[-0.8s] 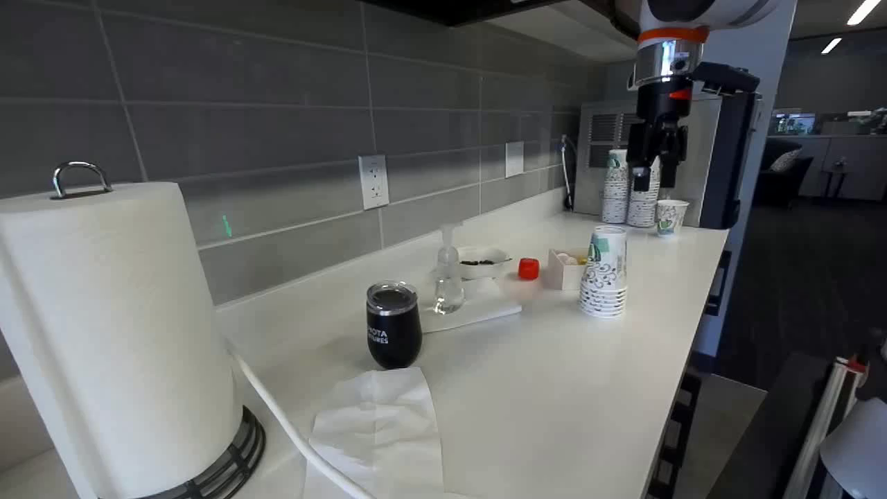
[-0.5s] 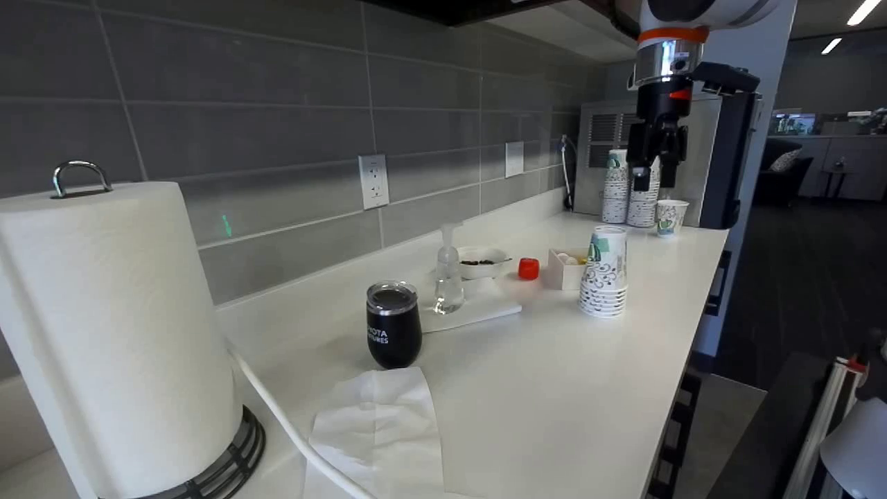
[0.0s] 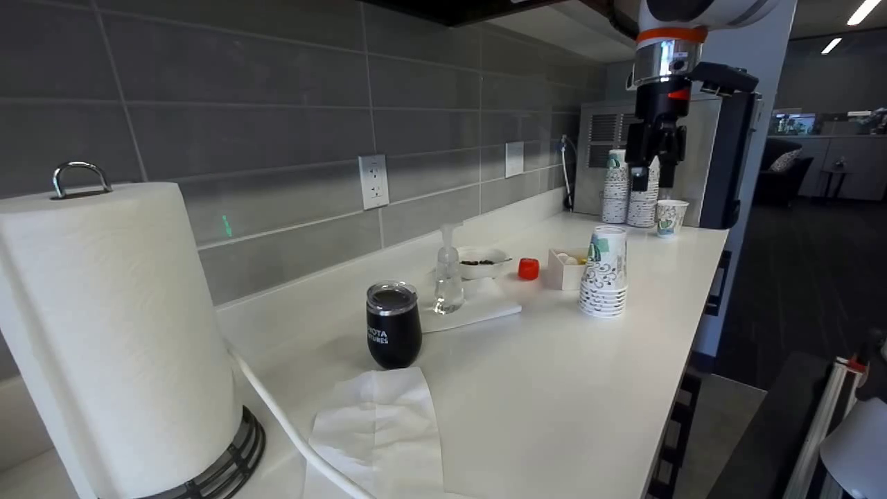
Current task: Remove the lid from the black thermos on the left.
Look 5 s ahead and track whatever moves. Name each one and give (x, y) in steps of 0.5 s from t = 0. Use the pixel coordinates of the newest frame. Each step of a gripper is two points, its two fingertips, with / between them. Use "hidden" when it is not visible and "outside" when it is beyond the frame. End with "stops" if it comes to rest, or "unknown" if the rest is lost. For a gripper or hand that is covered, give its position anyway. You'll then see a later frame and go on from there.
gripper: (664, 189)/(640, 192) (619, 191)/(594, 196) (537, 211)/(508, 222) (473, 242)/(438, 254) (437, 259)/(398, 273) (429, 275)/(388, 292) (427, 280)/(386, 298) (419, 283)/(379, 302) (415, 284)/(375, 303) stops

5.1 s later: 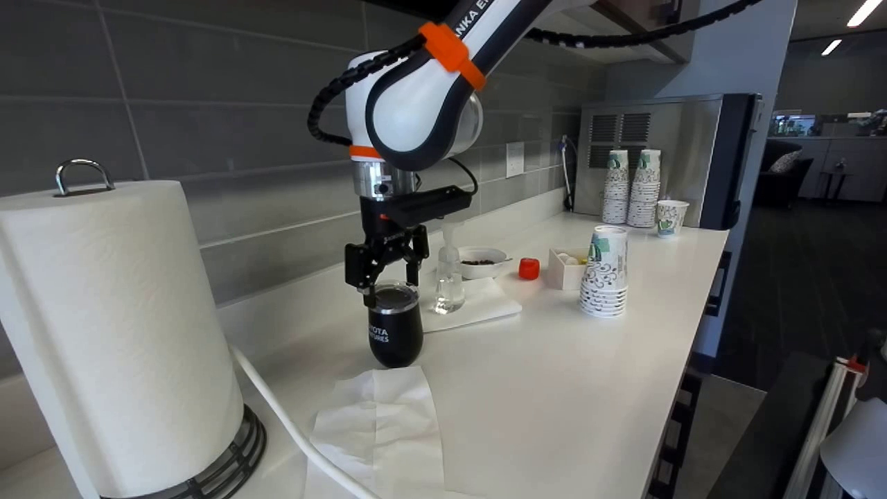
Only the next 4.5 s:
clear plastic lid: (394, 295) (391, 295) (389, 295) (392, 290) (406, 280) (437, 274) (471, 282) (476, 304) (467, 324) (459, 333)
gripper: (411, 284)/(373, 304) (406, 285)/(371, 303) (404, 285)/(369, 304) (399, 281)/(364, 300) (405, 268)/(370, 287) (453, 264)/(417, 283) (487, 271)/(452, 287) (492, 297)/(459, 314) (478, 315)/(447, 331) (472, 318)/(438, 336)

